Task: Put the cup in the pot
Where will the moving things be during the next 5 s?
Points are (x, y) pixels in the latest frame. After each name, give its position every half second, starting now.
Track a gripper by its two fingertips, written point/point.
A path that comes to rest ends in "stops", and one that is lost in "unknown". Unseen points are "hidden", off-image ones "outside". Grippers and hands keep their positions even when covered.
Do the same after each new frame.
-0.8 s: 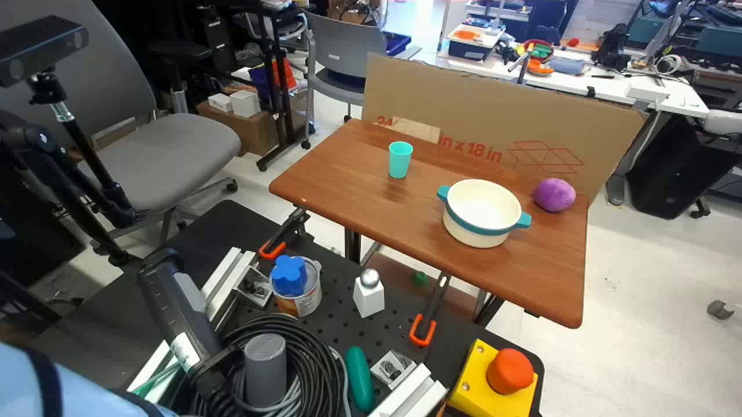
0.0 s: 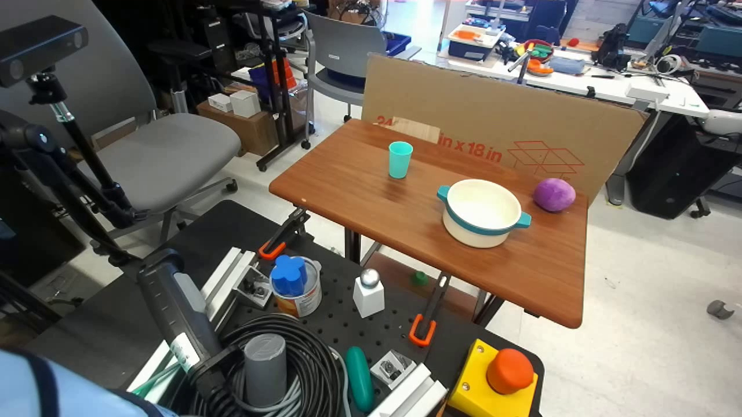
teal plastic cup: (400, 159) (400, 159) (400, 159) (400, 159) (400, 159) (395, 158) (417, 132) (446, 99) (473, 119) (498, 151) (497, 179)
gripper: outside (368, 46)/(331, 19) (424, 100)/(394, 78) (436, 138)/(408, 120) (416, 159)/(390, 142) (402, 162)/(388, 152) (395, 141)/(382, 134) (443, 100)/(429, 90) (505, 117)/(490, 104) (510, 158)/(497, 145) (504, 182)/(492, 170)

